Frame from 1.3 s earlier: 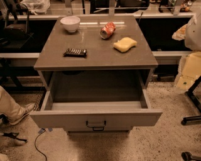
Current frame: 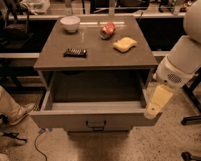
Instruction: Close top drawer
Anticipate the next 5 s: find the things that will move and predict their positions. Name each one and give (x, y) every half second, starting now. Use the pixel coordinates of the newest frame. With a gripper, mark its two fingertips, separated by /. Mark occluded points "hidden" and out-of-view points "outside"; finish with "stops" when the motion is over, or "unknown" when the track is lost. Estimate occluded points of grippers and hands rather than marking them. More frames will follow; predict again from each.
gray drawer with black handle: (96, 98) (96, 98) (96, 98) (96, 97) (96, 92) (96, 92) (96, 89) (96, 86) (96, 83) (96, 81) (96, 81)
robot gripper with yellow fingers: (150, 118)/(148, 114) (142, 124)/(140, 120) (137, 126)/(134, 123) (132, 127)/(129, 124) (128, 127)/(125, 124) (130, 125)/(128, 122) (133, 120)/(131, 116) (134, 110)/(131, 107) (130, 103)/(127, 100) (128, 100)/(126, 97) (132, 101)/(129, 98)

